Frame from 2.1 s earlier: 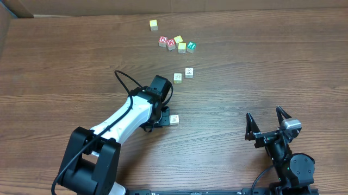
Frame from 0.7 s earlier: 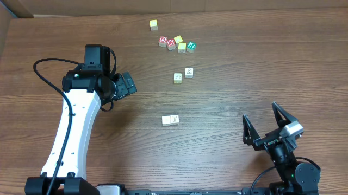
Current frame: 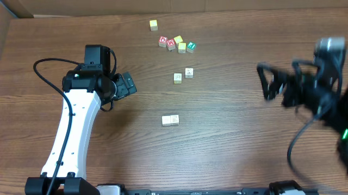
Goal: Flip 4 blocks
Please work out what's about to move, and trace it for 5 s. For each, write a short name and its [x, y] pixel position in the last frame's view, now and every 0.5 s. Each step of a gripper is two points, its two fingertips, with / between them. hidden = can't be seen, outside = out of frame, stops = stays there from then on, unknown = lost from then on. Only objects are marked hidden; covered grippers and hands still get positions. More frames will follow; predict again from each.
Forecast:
white wooden picture block: [189, 73] [189, 73] [189, 73] [189, 73] [189, 73] [189, 73] [190, 73] [192, 77] [188, 92] [185, 105] [186, 109]
robot's right gripper: [258, 65]/[291, 60] [229, 31]/[247, 34] [195, 51]/[211, 53] [187, 63]/[201, 63] [187, 67]/[200, 67] [182, 70]/[194, 70] [186, 72]/[194, 72] [190, 76]/[197, 75] [201, 84]/[207, 84] [180, 108]/[187, 107] [190, 120]/[196, 119]

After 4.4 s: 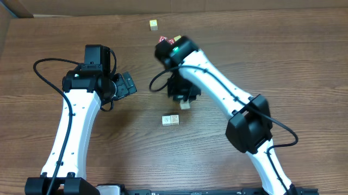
white wooden picture block: [185, 104] [186, 108] [187, 112] [189, 116] [190, 117] [191, 116] [192, 115] [192, 116] [190, 117] [188, 119] [187, 118]
robot's right gripper: [182, 103]/[189, 102] [187, 119]/[194, 118] [188, 115]/[194, 115] [187, 112]/[193, 112] [187, 116]/[194, 116] [183, 116]/[196, 116] [201, 104]/[206, 105] [201, 110]/[202, 111] [191, 112]/[194, 113] [194, 110]/[197, 111] [197, 118]/[199, 119]

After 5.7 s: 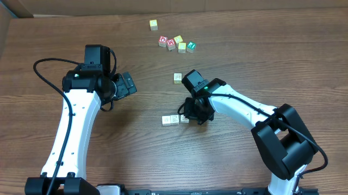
robot's right gripper: [191, 117]/[193, 117] [190, 116]/[193, 117] [189, 118]/[191, 118] [188, 119]/[191, 119] [190, 116]/[193, 116] [188, 101]/[188, 101] [183, 108]/[183, 108] [184, 108]/[184, 108] [182, 111]/[182, 111] stops

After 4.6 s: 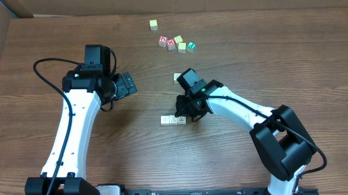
cream block with yellow side: [178, 78] [178, 78] [178, 78] [178, 78] [178, 78] [178, 78] [178, 78] [178, 78] [181, 78] [187, 76] [198, 83]
robot's right gripper: [181, 112]/[181, 112] [180, 113]/[182, 113] [176, 109]/[193, 110] [173, 97]/[193, 98] [180, 50]/[202, 54] [183, 50]/[204, 54] [166, 72]/[184, 73] [173, 74]/[187, 74] [178, 78]/[187, 79] [185, 76]/[192, 76] [197, 82]/[205, 82]

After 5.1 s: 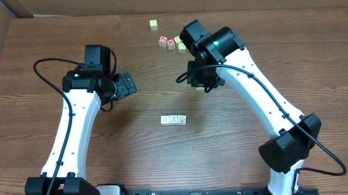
cream block with yellow side: [200, 85] [201, 102] [201, 114] [201, 117] [203, 120] [204, 120] [204, 121] [203, 121] [199, 121] [198, 120] [194, 120]
robot's right gripper: [198, 84]/[206, 84] [199, 102]/[206, 102] [199, 113]/[205, 113] [191, 114]/[207, 116] [198, 112]/[209, 113] [207, 114]/[213, 115] [216, 110]/[216, 110] [212, 122]/[212, 122] [206, 123]/[206, 123] [205, 119]/[205, 119] [200, 117]/[201, 117]

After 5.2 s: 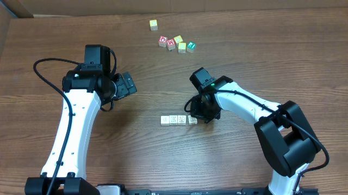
robot's left gripper: [105, 100]/[130, 88] [105, 100]/[130, 88] [105, 100]/[130, 88] [105, 100]/[130, 88] [105, 100]/[130, 88] [110, 99]/[135, 87] [130, 119]/[130, 119] [144, 117]/[145, 117] [148, 121]/[148, 121] [152, 122]/[152, 122] [154, 121]/[154, 121]
robot's right gripper: [198, 117]/[199, 117] [197, 117]/[198, 118] [194, 120]/[196, 120] [203, 119]/[203, 119] [208, 116]/[209, 117] [209, 118]/[209, 118] [210, 118]/[210, 118] [210, 119]/[210, 119] [208, 121]/[208, 121] [201, 122]/[201, 122] [201, 121]/[201, 121]

